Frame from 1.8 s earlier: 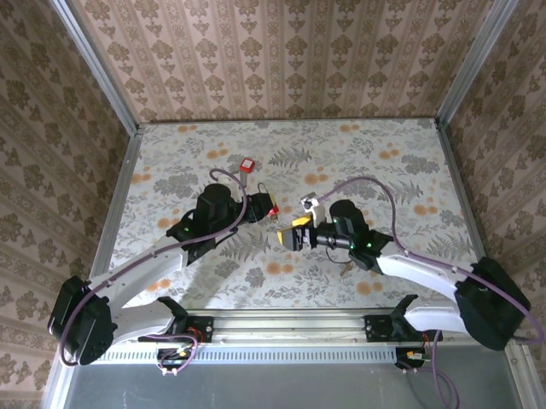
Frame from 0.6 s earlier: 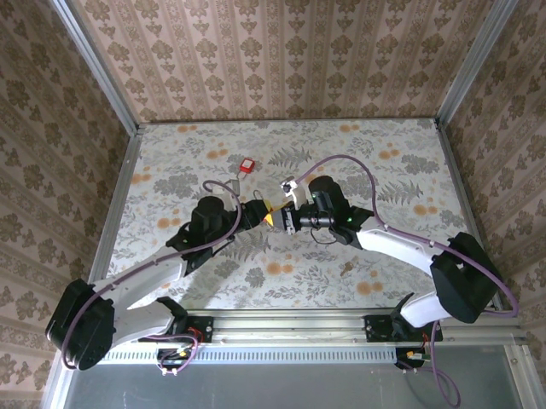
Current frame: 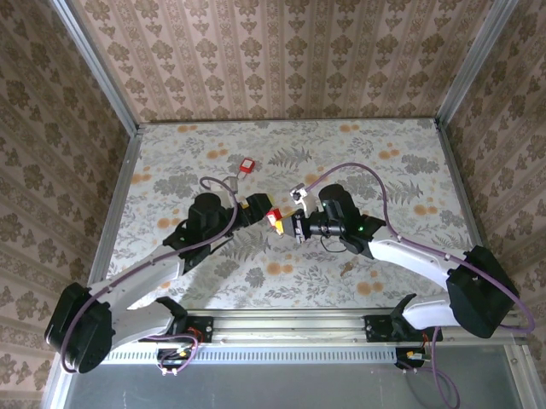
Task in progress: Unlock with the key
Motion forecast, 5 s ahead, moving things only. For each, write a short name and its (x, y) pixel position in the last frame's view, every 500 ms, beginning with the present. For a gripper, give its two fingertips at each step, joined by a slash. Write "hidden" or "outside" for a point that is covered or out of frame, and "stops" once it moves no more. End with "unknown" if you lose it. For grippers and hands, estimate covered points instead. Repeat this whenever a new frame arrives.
red padlock with key inserted: (273, 214) (276, 212) (274, 214) (273, 215) (271, 215) (274, 217) (275, 223) (276, 228) (277, 233) (275, 238) (273, 241)
robot's left gripper: (258, 206)/(272, 199) (254, 209)/(262, 205) (259, 207)/(267, 203) (261, 203)/(269, 200) (254, 198)/(264, 196) (249, 205)/(258, 203) (255, 201)/(265, 196) (268, 208)/(278, 202) (279, 212)/(282, 210) (279, 215)/(280, 214) (281, 217)/(282, 216)
robot's right gripper: (279, 222)/(280, 221) (282, 220)/(283, 219) (280, 222)/(281, 222) (279, 224)/(280, 223) (277, 223)/(278, 222) (280, 227)/(281, 226) (284, 228)/(285, 227) (284, 239)/(285, 238) (284, 241)/(285, 240) (282, 245)/(283, 244) (278, 247)/(279, 247)

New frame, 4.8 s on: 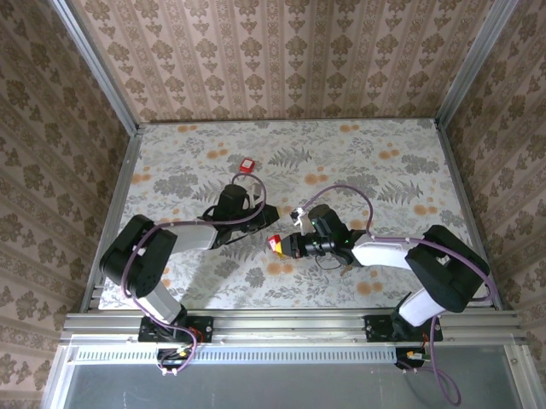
robot's left gripper: (280, 215)/(281, 215) (281, 216)/(282, 215) (277, 222)/(281, 220) (272, 205)/(289, 202) (255, 181)/(275, 178) (234, 188)/(258, 186) (220, 211)/(245, 211) (233, 218)/(259, 219) (220, 181)/(243, 171) (221, 188)/(243, 180) (216, 201)/(236, 195)
robot's right gripper: (279, 246)/(281, 246) (274, 245)/(276, 245) (274, 246)/(275, 247) (276, 243)/(277, 244) (281, 243)/(285, 246) (285, 241)/(298, 250) (322, 234)/(346, 244) (342, 247)/(365, 254) (330, 228)/(354, 233) (338, 246)/(358, 252) (342, 258)/(359, 263)

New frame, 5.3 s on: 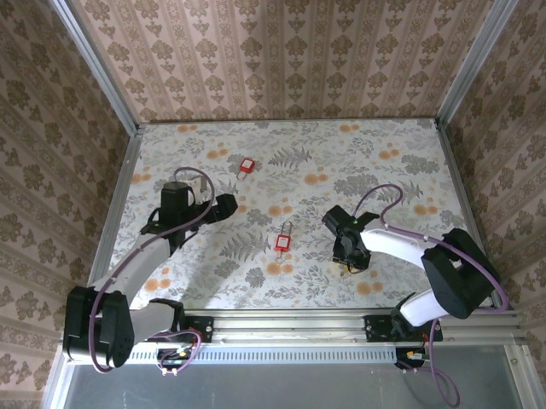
small metal keys on a ring: (346, 269) (356, 281) (338, 252) (312, 228) (296, 210) (307, 197) (315, 192) (323, 188) (316, 188) (291, 211) (276, 233)
robot's left gripper: (214, 208)/(235, 202) (236, 222)/(259, 219) (264, 213)/(286, 209) (242, 211)/(257, 207) (253, 224)/(262, 229) (292, 208)/(299, 212) (318, 194)/(323, 191) (328, 194)/(330, 192) (322, 194)/(322, 194) (288, 214)/(288, 214) (269, 242)/(269, 242)
robot's right gripper: (342, 260)/(354, 263) (361, 273)/(361, 273) (354, 262)/(354, 262) (298, 205)/(299, 205) (298, 202)/(299, 202) (311, 184)/(311, 185) (328, 180)/(328, 180) (329, 177)/(329, 178) (327, 182)/(328, 183) (305, 177)/(319, 183) (279, 215)/(293, 212)

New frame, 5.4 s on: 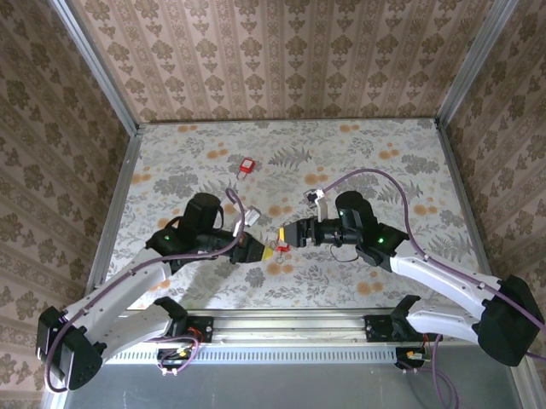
small metal keys on a ring: (273, 245) (282, 243) (292, 242) (299, 233) (305, 223) (301, 216) (296, 211) (295, 209) (288, 213) (263, 234) (267, 239)
robot's left gripper: (271, 253)/(272, 253) (279, 250)/(279, 250) (289, 249)/(289, 249) (284, 226)/(294, 229) (263, 205)/(277, 208) (264, 204)/(278, 206) (286, 203)/(293, 203) (295, 206)/(297, 205) (289, 209)/(289, 209) (256, 225)/(256, 226) (266, 237)/(266, 237)
robot's right gripper: (279, 232)/(290, 228) (282, 239)/(289, 235) (291, 239)/(291, 239) (297, 228)/(298, 228) (311, 220)/(312, 220) (306, 213)/(307, 213) (301, 209)/(301, 209) (300, 207)/(301, 207) (295, 209)/(302, 211) (302, 225)/(316, 225) (284, 248)/(299, 244)

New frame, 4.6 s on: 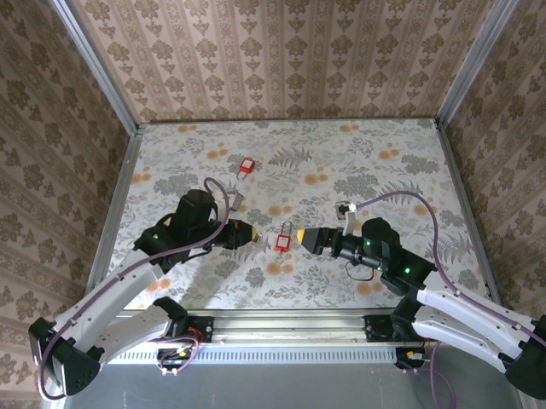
small metal keys on a ring: (258, 239) (269, 239) (279, 240) (281, 240) (282, 241) (282, 239) (288, 232) (292, 228) (296, 223) stops
robot's left gripper: (254, 232)/(254, 232) (269, 237)/(269, 238) (278, 233)/(278, 233) (279, 236)/(279, 237) (280, 237)/(280, 237) (272, 231)/(281, 235) (255, 185)/(273, 187) (216, 171)/(239, 167) (232, 161)/(252, 162) (235, 168)/(252, 172) (238, 167)/(252, 170)
robot's right gripper: (299, 232)/(314, 232) (282, 250)/(295, 244) (276, 250)/(282, 243) (278, 247)/(282, 242) (278, 246)/(279, 245) (281, 243)/(282, 243) (292, 237)/(293, 237) (293, 231)/(294, 231) (298, 226)/(299, 226) stops

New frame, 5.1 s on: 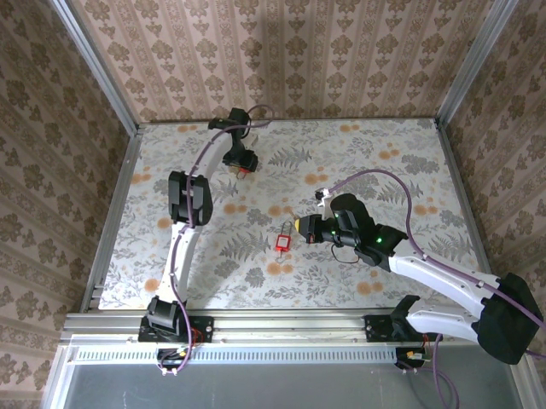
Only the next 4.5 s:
red padlock: (245, 168) (255, 189) (266, 210) (270, 224) (272, 235) (273, 243) (272, 244) (269, 242) stops
small metal keys on a ring: (295, 219) (296, 221) (297, 224) (297, 235) (295, 248) (292, 256) (288, 256) (285, 255) (282, 255) (279, 255)
robot's left gripper: (239, 167)/(251, 170) (240, 183)/(247, 185) (256, 199)/(263, 207) (279, 231)/(281, 242) (278, 235)/(277, 247) (273, 243)/(271, 254) (271, 243)/(269, 255) (268, 238)/(266, 249) (264, 239)/(263, 251) (263, 242)/(261, 253)
robot's right gripper: (297, 223)/(298, 223) (299, 219)/(299, 219) (300, 220)/(301, 220) (307, 241)/(307, 240) (311, 258)/(311, 257) (296, 260)/(297, 260) (293, 260)/(293, 259) (293, 259)/(293, 259) (289, 259)/(289, 259) (287, 259)/(287, 259)

